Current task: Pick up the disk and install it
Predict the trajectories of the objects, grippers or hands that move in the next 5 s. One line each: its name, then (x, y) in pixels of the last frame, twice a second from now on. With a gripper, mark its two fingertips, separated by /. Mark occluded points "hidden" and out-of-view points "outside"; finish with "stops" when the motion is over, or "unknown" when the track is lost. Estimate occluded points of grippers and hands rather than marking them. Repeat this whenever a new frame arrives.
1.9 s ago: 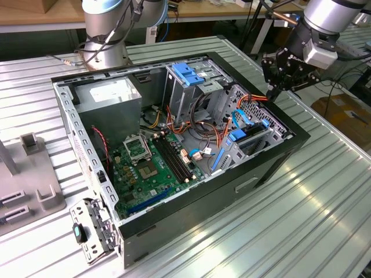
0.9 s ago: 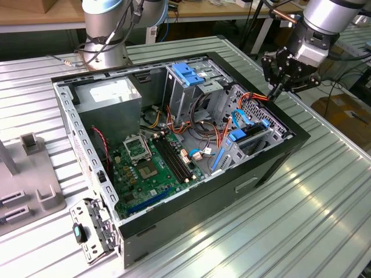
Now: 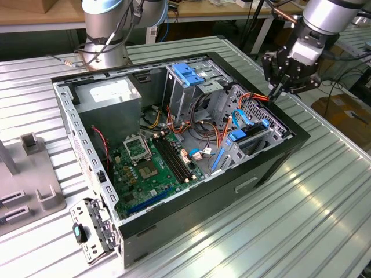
black SATA power cable connector: (270, 101) (269, 102) (268, 103) (265, 104) (263, 106) (260, 107) (258, 108) (258, 109) (257, 109) stops
gripper: (272, 96)/(275, 98) (273, 97)/(275, 98) (270, 98)/(273, 99) (267, 99)/(270, 101) (263, 101)/(266, 103) (261, 103)/(263, 104) (261, 104)/(264, 105) (261, 104)/(264, 105) (260, 105)/(263, 106) stops

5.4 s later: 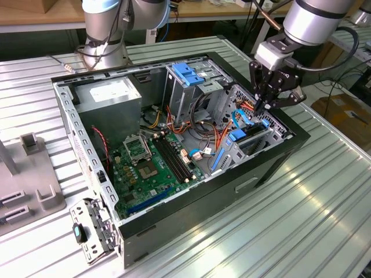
black SATA power cable connector: (256, 114) (256, 116) (256, 117) (256, 118) (256, 119) (256, 119) stops
gripper: (260, 109)/(262, 111) (260, 112)/(262, 114) (261, 114)/(263, 116) (260, 114)/(262, 117) (260, 115)/(262, 117) (260, 115)/(262, 117) (260, 116)/(262, 118) stops

